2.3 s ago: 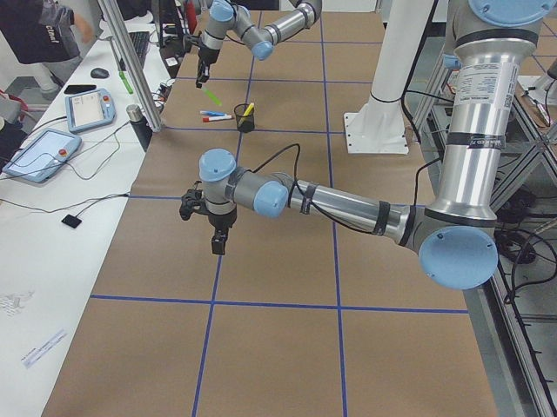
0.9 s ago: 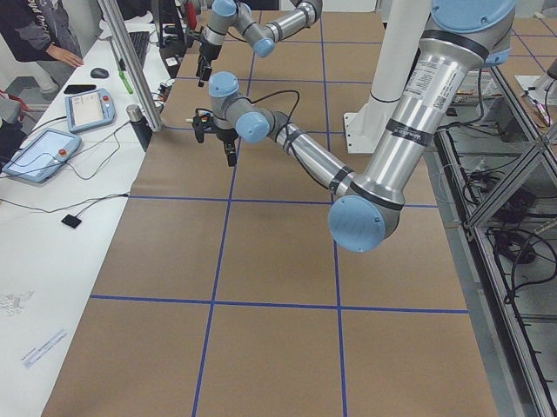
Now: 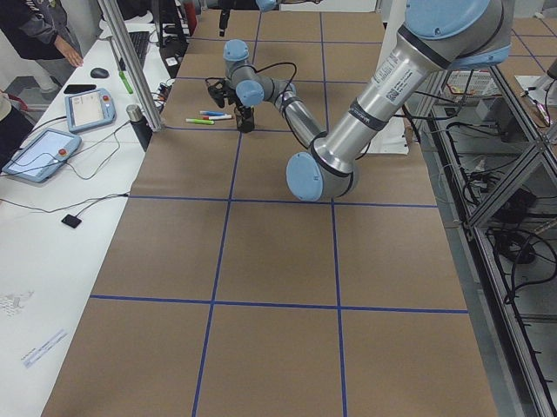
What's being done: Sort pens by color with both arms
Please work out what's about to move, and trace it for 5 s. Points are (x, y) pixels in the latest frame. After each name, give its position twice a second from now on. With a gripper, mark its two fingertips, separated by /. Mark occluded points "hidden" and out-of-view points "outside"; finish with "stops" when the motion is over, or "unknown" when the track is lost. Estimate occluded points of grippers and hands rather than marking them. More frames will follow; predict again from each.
robot's left gripper: (243, 121)/(232, 105) (249, 107)/(237, 92) (256, 107)/(249, 93) (259, 112)/(255, 100) (255, 111)/(251, 102) (253, 110)/(250, 102) (252, 110)/(250, 102) (252, 109)/(250, 103) (251, 110)/(250, 106) (251, 109)/(250, 107) (253, 105)/(252, 102)
robot's right gripper: (223, 38)/(226, 29) (254, 16)/(258, 7) (266, 9)/outside (265, 8)/outside (265, 8)/outside (265, 8)/outside (266, 10)/(271, 1) (269, 12)/(273, 3) (270, 17)/(274, 8) stops

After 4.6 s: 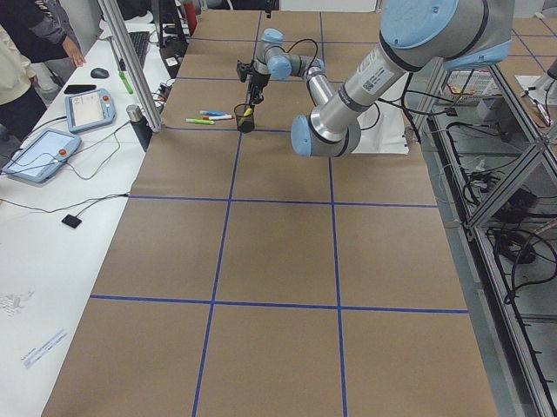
yellow highlighter pen: (246, 114) (243, 106) (239, 99) (235, 94) (224, 106) (214, 118) (207, 128) (209, 130) stops
robot's left gripper: (251, 109)/(250, 106) (254, 102)/(253, 100) (255, 92)/(254, 89) (241, 86)/(241, 83) (223, 94)/(223, 92) (210, 106)/(210, 104) (208, 111)/(208, 103) (209, 104)/(211, 91) (220, 116)/(222, 102) (224, 143)/(227, 127) (218, 175)/(225, 157)
robot's right gripper: (270, 19)/(274, 9) (269, 20)/(273, 9) (268, 18)/(272, 9) (270, 11)/(273, 3) (275, 9)/(277, 1) stops

